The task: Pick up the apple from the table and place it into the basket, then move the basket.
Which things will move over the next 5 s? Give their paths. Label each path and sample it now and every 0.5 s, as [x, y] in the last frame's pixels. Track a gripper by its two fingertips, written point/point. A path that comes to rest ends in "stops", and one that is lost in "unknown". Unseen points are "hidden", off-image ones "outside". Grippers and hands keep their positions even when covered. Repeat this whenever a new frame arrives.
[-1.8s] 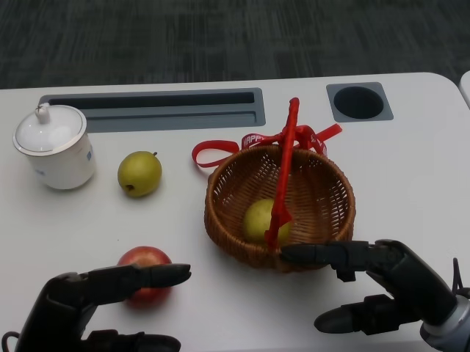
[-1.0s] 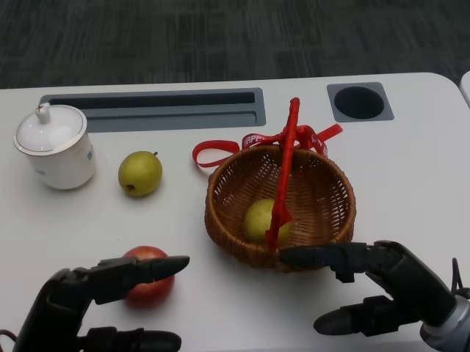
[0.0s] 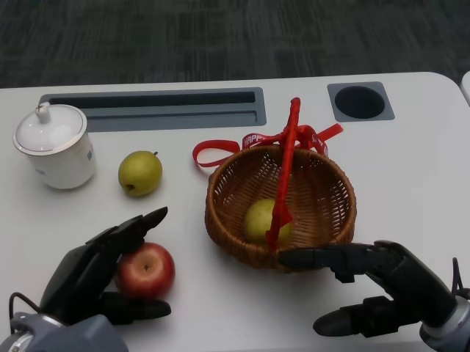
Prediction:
red apple: [145, 272] [147, 265] [150, 257] [162, 234] [191, 191] [219, 171] [232, 179] [246, 185] [265, 183] [273, 182] [273, 182]
left gripper: [170, 309]/[167, 210] [176, 300]/[171, 209] [181, 291]/[175, 209] [196, 269]/[190, 190] [225, 231]/[224, 151] [248, 211]/[255, 133] [255, 219]/[261, 127] [254, 227]/[259, 122] [225, 234]/[227, 124] [198, 258]/[200, 152] [189, 275]/[192, 179]
right gripper: [314, 327]/[279, 257] [314, 328]/[279, 258] [315, 328]/[280, 260] [314, 329]/[279, 262] [313, 330]/[279, 264] [312, 332]/[278, 266] [312, 333]/[278, 267] [316, 332]/[281, 266] [333, 318]/[297, 252] [354, 292]/[315, 230] [356, 266]/[302, 217]

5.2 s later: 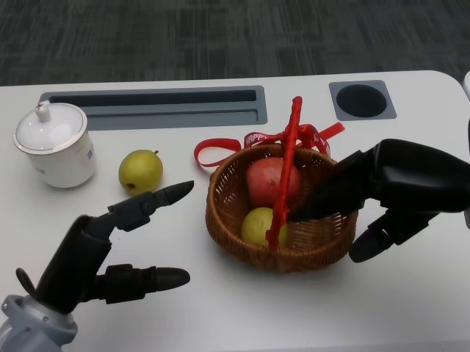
red apple: [273, 182] [275, 182] [276, 182] [262, 179] [264, 169] [279, 153] [315, 126] [362, 112] [382, 112] [393, 112] [392, 111]
wicker basket with red handle: [280, 203] [281, 203] [284, 204] [272, 199] [272, 188] [284, 172] [316, 142] [356, 125] [374, 124] [384, 123] [384, 123]
green pear: [264, 230] [265, 230] [266, 230] [258, 226] [258, 213] [265, 194] [292, 158] [327, 135] [343, 132] [353, 131] [356, 131]
left gripper: [189, 277]/[194, 184] [194, 276]/[196, 187] [199, 275]/[198, 189] [199, 272]/[193, 190] [194, 274]/[186, 194] [195, 277]/[187, 198] [186, 308]/[180, 235] [168, 351]/[168, 302] [162, 351]/[160, 329] [164, 351]/[162, 332] [179, 348]/[180, 300]
right gripper: [351, 257]/[288, 216] [350, 264]/[291, 231] [354, 278]/[297, 251] [340, 262]/[288, 243] [335, 250]/[286, 229] [335, 239]/[294, 210] [343, 204]/[308, 176] [363, 184]/[334, 154] [374, 175]/[346, 145] [379, 167]/[355, 130] [376, 161]/[356, 107]

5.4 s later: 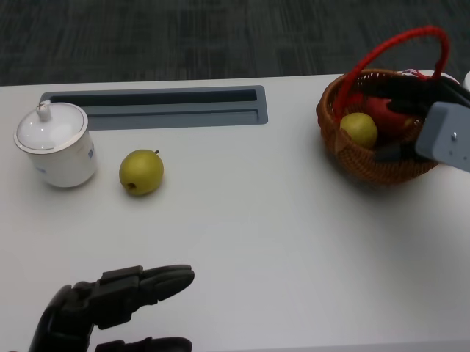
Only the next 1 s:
left gripper: [192, 345]/[194, 274] [184, 301]/[189, 233] [170, 283]/[173, 216]
right gripper: [373, 157]/[358, 89] [347, 250]/[311, 166] [286, 295]/[250, 213]

